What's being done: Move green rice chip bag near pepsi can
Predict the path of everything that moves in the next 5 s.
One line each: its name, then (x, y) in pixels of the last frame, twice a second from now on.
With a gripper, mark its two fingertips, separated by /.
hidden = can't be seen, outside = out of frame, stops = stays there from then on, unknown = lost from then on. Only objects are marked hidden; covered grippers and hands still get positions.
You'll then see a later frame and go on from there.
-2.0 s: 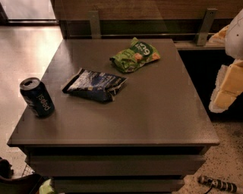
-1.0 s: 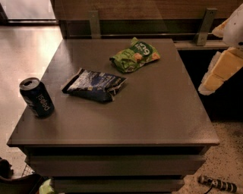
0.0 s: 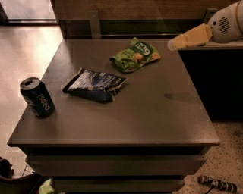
robot gripper: (170, 45)/(187, 39) (165, 33)/(173, 34) (164, 30)/(171, 32) (155, 33)/(171, 34) (133, 41)/(174, 40) (127, 42)/(169, 44) (120, 44)/(164, 47) (123, 49)/(164, 54) (125, 53)/(162, 61) (129, 53)/(154, 59) (131, 52)/(145, 56)

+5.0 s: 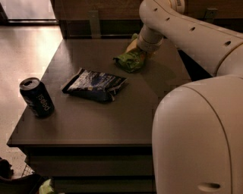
green rice chip bag: (135, 55) (135, 55) (137, 54) (142, 50) (146, 45) (145, 48) (137, 55) (119, 71) (104, 89) (99, 94) (99, 96)
blue chip bag: (95, 85) (95, 85) (95, 85) (95, 85) (95, 85) (95, 85) (95, 85) (94, 86) (88, 86) (85, 85) (84, 85)
robot gripper: (131, 52)/(145, 56) (131, 52)/(145, 56) (133, 50)/(146, 54) (137, 46)/(148, 50) (140, 41)/(149, 43) (138, 46)/(147, 47) (129, 55)/(138, 55) (110, 72)/(118, 72) (96, 90)/(105, 89) (92, 97)/(101, 94) (92, 98)/(100, 96)

